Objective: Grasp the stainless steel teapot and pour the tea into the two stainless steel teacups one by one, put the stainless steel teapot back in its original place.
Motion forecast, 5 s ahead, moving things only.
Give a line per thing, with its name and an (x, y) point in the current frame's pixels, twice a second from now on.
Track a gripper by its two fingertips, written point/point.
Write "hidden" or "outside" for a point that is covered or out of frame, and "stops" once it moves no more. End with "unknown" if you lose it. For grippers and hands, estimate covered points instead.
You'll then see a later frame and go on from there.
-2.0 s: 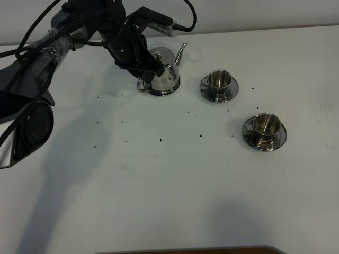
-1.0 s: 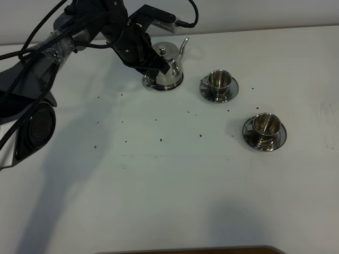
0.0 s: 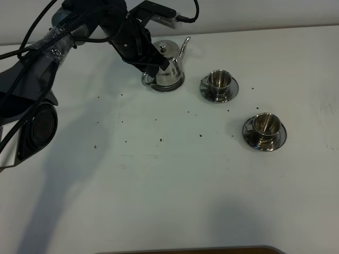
stainless steel teapot: (166, 63) (162, 56) (166, 54) (175, 56) (177, 47) (175, 42) (174, 46) (174, 46) (174, 46) (174, 49) (173, 65)
black robot gripper: (154, 76)/(149, 73) (150, 70)/(146, 66) (153, 68)/(149, 64) (160, 69)/(156, 66) (162, 62)/(158, 59) (161, 57)/(157, 54) (160, 61)/(156, 58) (160, 61)/(156, 58) (160, 61)/(156, 58) (160, 64)/(156, 61) (158, 78)/(154, 75)

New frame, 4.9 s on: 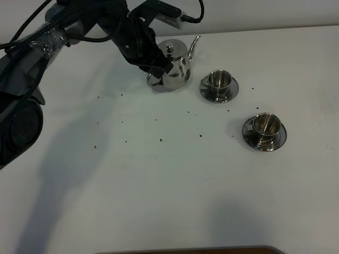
stainless steel teapot: (173, 64) (173, 67) (189, 75) (214, 87) (217, 95) (219, 104) (219, 107) (222, 105) (225, 103) stops
black robot gripper: (159, 78)/(155, 75) (156, 80)/(152, 76) (168, 86)/(165, 81) (190, 94)/(188, 89) (192, 100)/(191, 95) (194, 106)/(194, 101) (195, 107)/(195, 101) (199, 103)/(199, 98) (202, 101)/(203, 95) stops

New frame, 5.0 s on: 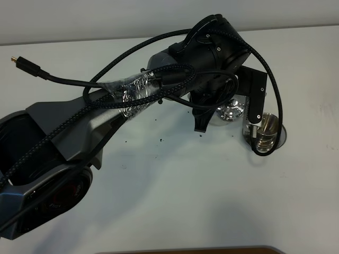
stainless steel teapot: (226, 104) (227, 102) (227, 101) (229, 103) (231, 102) (232, 98) (233, 97) (234, 96) (235, 94) stops
black robot gripper: (204, 101)/(204, 96) (205, 98)/(207, 93) (206, 97)/(207, 92) (209, 99)/(210, 94) (211, 96)/(212, 91) (212, 91)/(214, 85) (214, 88)/(216, 83) (215, 86)/(217, 82) (217, 83)/(219, 79) (219, 81)/(221, 76) (219, 80)/(221, 75)

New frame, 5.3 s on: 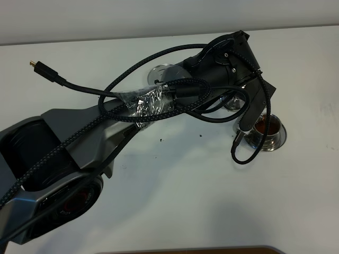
stainless steel teapot: (235, 92) (235, 92) (233, 97) (233, 101) (231, 103) (221, 104) (215, 103) (191, 86) (170, 72) (170, 73) (172, 69)
black robot gripper: (219, 79)/(221, 75) (218, 81)/(220, 76) (214, 88)/(216, 83) (212, 95)/(214, 89) (209, 101)/(209, 96) (198, 107)/(197, 101) (192, 109)/(190, 103) (168, 93)/(167, 88) (148, 80)/(147, 74) (148, 78)/(147, 73) (150, 71)/(150, 66)

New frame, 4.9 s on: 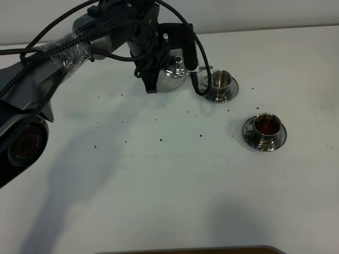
stainless steel teapot: (172, 69) (174, 66) (179, 61) (181, 61) (182, 59) (185, 55) (186, 52) (187, 50) (188, 48) (189, 47) (187, 51)
black robot gripper: (150, 72)/(149, 67) (152, 66)/(152, 61) (158, 59)/(158, 54) (160, 57)/(161, 52) (163, 52)/(164, 47) (167, 47)/(169, 42) (169, 43)/(171, 38) (171, 39)/(173, 35) (173, 36)/(175, 31) (175, 34)/(176, 30) (171, 41)/(172, 36)

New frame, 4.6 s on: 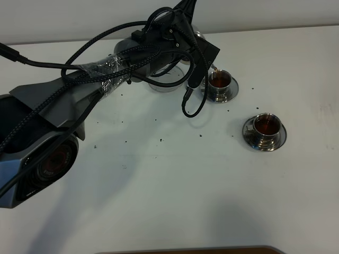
stainless steel teapot: (189, 47) (187, 52) (184, 57) (181, 61) (178, 72) (177, 82) (177, 78) (178, 74) (177, 71) (173, 70) (169, 68)
black robot gripper: (175, 34)/(176, 30) (170, 42)/(171, 37) (165, 50)/(166, 45) (161, 59)/(161, 53) (158, 76)/(156, 71) (159, 92)/(156, 87) (161, 90)/(157, 86) (163, 88)/(159, 84) (163, 86)/(158, 83) (160, 85)/(156, 82) (158, 85)/(153, 82)

